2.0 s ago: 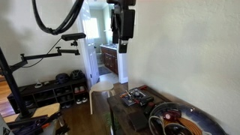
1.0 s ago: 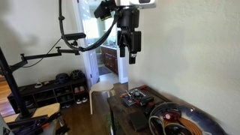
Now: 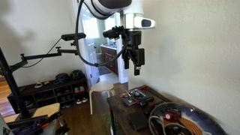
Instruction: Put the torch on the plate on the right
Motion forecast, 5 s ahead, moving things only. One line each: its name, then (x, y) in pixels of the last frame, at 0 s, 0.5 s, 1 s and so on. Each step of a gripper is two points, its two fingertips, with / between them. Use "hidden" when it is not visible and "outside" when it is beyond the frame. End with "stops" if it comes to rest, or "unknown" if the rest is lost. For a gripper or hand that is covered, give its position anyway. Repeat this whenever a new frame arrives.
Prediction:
gripper: (137, 75)/(128, 69) (142, 81)/(132, 75) (147, 85)/(137, 79) (148, 85)/(137, 79) (150, 90)/(139, 84) (158, 92)/(146, 86) (164, 93)/(152, 87) (164, 93)/(152, 87) (163, 96)/(152, 90) (165, 99)/(154, 93) (168, 101)/(156, 94)

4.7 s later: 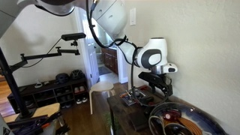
black torch: (158, 105) (158, 105) (158, 105) (158, 105) (158, 105) (158, 103) (158, 100) (160, 97) (158, 100) (157, 102) (157, 102)
gripper: (166, 100)/(155, 93) (168, 101)/(156, 95) (169, 103)/(157, 96) (167, 105)/(154, 99) (164, 105)/(154, 100) (162, 102)/(157, 100) (164, 98)/(159, 97) (165, 95)/(161, 94) (163, 99)/(159, 97) (163, 101)/(159, 99) (166, 100)/(158, 97)

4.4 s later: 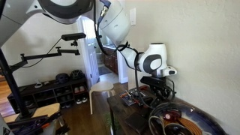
black torch: (157, 102) (157, 102) (157, 103) (157, 103) (157, 103) (157, 103) (157, 103) (157, 101) (162, 99) (167, 98) (173, 104)
gripper: (163, 101)/(159, 99) (165, 100)/(159, 98) (168, 100)/(156, 95) (168, 98)/(156, 93) (166, 101)/(153, 96) (165, 104)/(153, 98) (162, 105)/(155, 101) (160, 103)/(155, 101) (163, 96)/(157, 93) (172, 97)/(166, 95) (183, 106)/(175, 102)

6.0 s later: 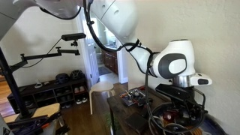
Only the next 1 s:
gripper: (192, 123)/(183, 117) (195, 118)/(178, 109) (180, 101)/(165, 93)

